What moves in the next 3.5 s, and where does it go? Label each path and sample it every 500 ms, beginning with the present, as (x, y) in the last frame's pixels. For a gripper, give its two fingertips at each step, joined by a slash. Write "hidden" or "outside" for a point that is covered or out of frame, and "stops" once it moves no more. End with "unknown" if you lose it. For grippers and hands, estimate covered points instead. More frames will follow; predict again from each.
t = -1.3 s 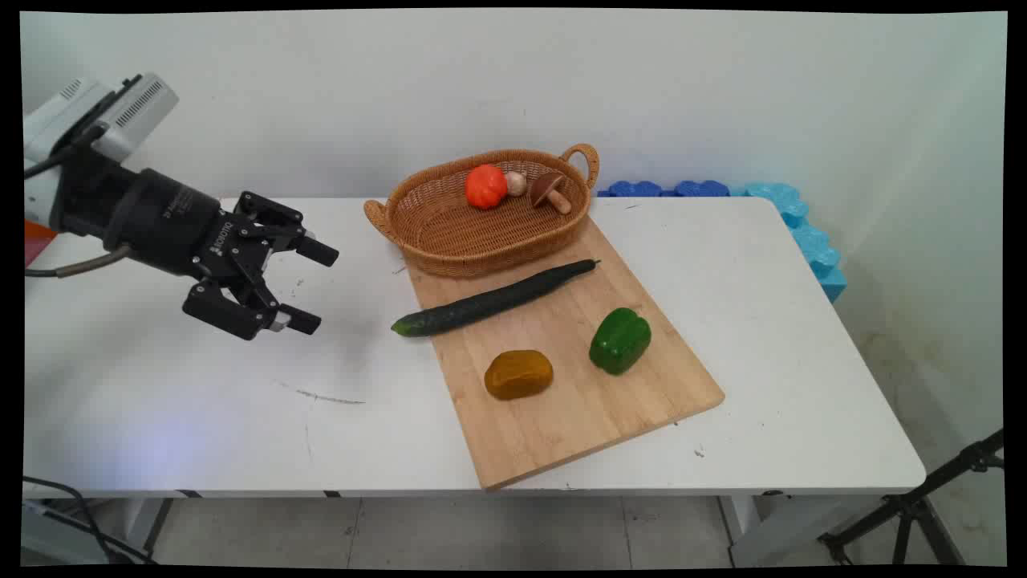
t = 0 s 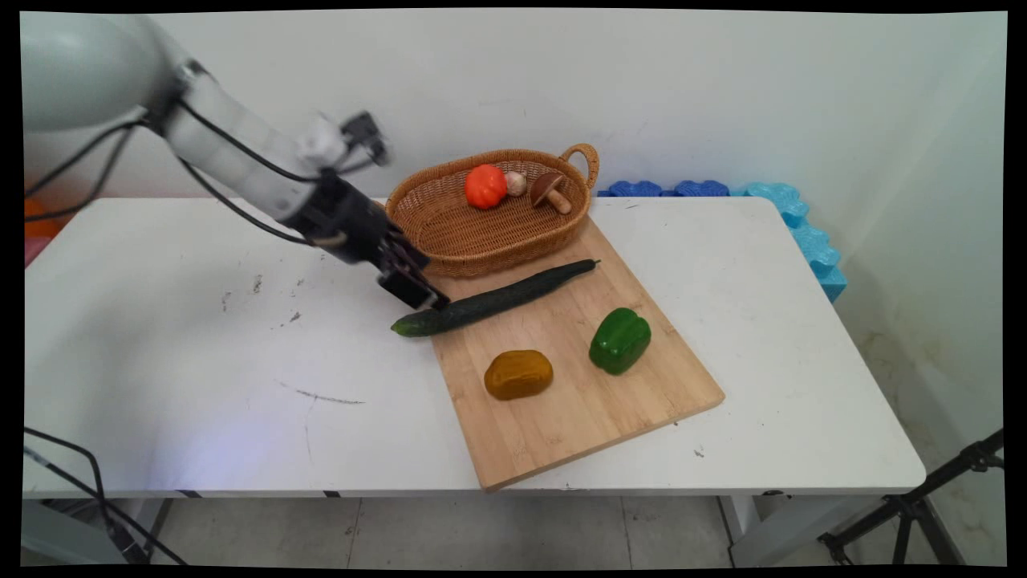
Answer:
dark green cucumber: (493, 302) (493, 302) (494, 300) (502, 284) (505, 247) (489, 201) (482, 177) (487, 182)
black robot gripper: (427, 263)/(444, 305) (452, 293)/(473, 333) (462, 299)/(484, 339) (471, 299)/(491, 333) (475, 268)/(493, 300) (464, 220)/(481, 251) (463, 193)/(478, 222) (470, 189)/(483, 217)

